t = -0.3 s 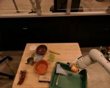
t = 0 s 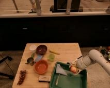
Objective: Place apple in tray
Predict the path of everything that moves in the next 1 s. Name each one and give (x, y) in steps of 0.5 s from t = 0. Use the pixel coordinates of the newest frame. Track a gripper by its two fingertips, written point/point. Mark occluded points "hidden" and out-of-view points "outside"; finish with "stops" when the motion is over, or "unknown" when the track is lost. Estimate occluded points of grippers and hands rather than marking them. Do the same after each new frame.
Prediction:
red-yellow apple: (73, 69) (74, 70) (75, 71)
robot's right gripper: (72, 70)/(71, 69) (72, 72)/(71, 69) (76, 76)/(70, 66)

